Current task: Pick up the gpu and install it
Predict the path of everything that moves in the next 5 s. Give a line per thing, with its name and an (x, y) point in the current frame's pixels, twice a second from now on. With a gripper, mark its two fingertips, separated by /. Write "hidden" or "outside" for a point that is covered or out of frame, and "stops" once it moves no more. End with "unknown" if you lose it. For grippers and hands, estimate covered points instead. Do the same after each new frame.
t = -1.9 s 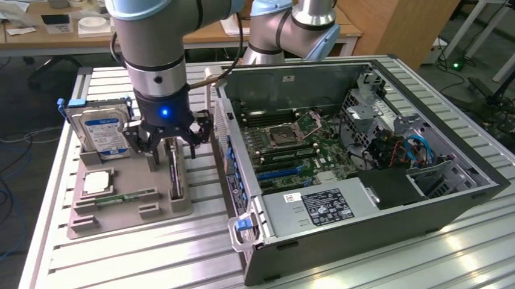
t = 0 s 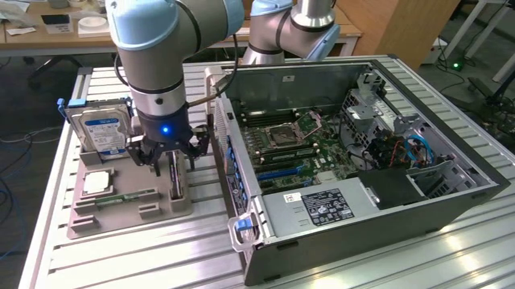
gripper: (191, 167)/(160, 173) (191, 169)/(160, 174) (191, 169)/(160, 174) (187, 170)/(164, 174) (185, 171)/(167, 174) (185, 171)/(167, 174) (184, 171)/(167, 174) (184, 171)/(166, 174) stops

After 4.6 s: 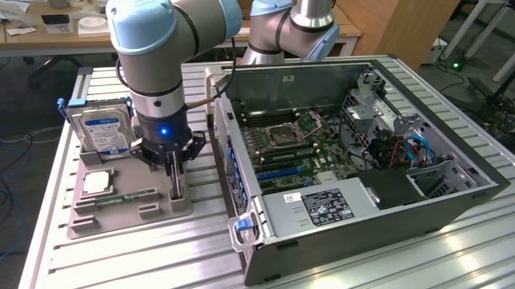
graphics card: (175, 171) (175, 171) (175, 171) (175, 171) (175, 171) (175, 171) (174, 171) (174, 169) (173, 166) (172, 163) (172, 160)
gripper: (183, 171)/(167, 173) (180, 171)/(170, 173) (180, 171)/(170, 173) (180, 171)/(170, 173) (179, 171)/(170, 173) (180, 171)/(170, 173) (179, 171)/(170, 172) (179, 168)/(169, 169) (179, 165)/(169, 167) (178, 162)/(168, 164) (178, 159)/(168, 161)

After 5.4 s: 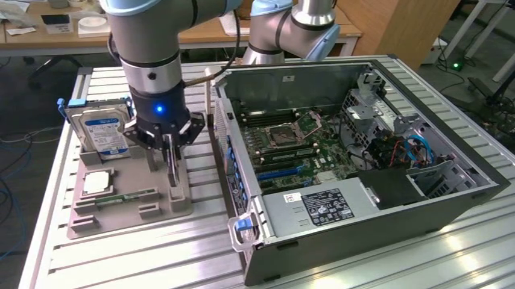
graphics card: (171, 158) (171, 156) (170, 154) (170, 152) (170, 150) (169, 148) (168, 146) (168, 143) (168, 140) (167, 137) (167, 134)
gripper: (177, 157)/(167, 159) (177, 155)/(167, 156) (176, 153)/(166, 154) (176, 150)/(166, 152) (176, 149)/(165, 150) (175, 147)/(165, 148) (175, 145)/(165, 146) (175, 143)/(164, 144) (174, 139)/(163, 140) (174, 136)/(163, 138) (173, 134)/(162, 135)

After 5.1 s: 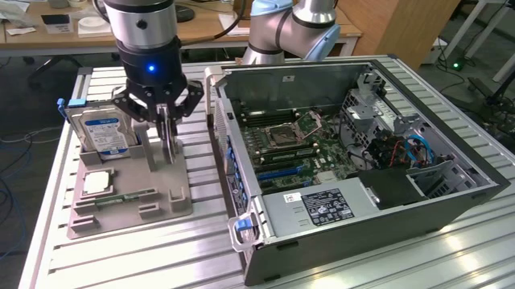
graphics card: (167, 133) (166, 130) (166, 128) (165, 125) (165, 121) (164, 118) (163, 114) (162, 110) (162, 105) (161, 101) (160, 99)
gripper: (173, 133)/(162, 134) (173, 130)/(162, 132) (172, 128)/(161, 129) (172, 125)/(161, 126) (171, 122)/(160, 123) (171, 119)/(159, 120) (170, 115)/(158, 116) (170, 111)/(158, 113) (169, 108)/(157, 109) (169, 104)/(156, 105) (168, 102)/(156, 103)

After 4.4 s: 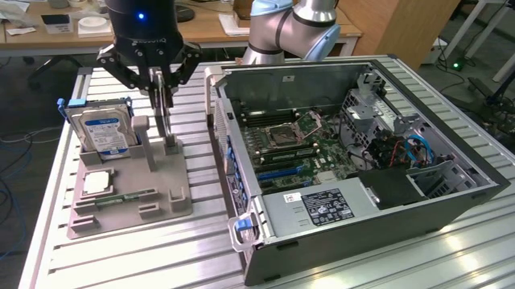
graphics card: (161, 102) (160, 100) (160, 97) (159, 95) (159, 92) (158, 88) (157, 83) (156, 81) stops
gripper: (169, 105)/(156, 106) (168, 102)/(156, 103) (168, 102)/(156, 103) (168, 102)/(156, 103) (167, 98)/(155, 99) (167, 94)/(154, 95) (166, 89)/(153, 90) (165, 86)/(152, 87) stops

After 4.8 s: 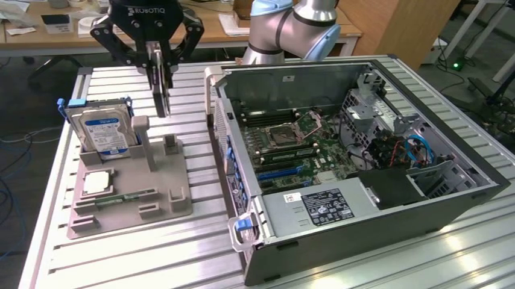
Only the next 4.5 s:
graphics card: (159, 79) (162, 79) (165, 79) (168, 78) (172, 78) (175, 78) (179, 78) (184, 77) (188, 77) (191, 77)
gripper: (168, 86)/(155, 87) (171, 85)/(158, 86) (173, 85)/(161, 86) (177, 85)/(164, 86) (180, 85)/(167, 86) (183, 85)/(171, 85) (186, 84)/(174, 85) (190, 84)/(177, 85) (194, 84)/(181, 85) (196, 84)/(184, 84)

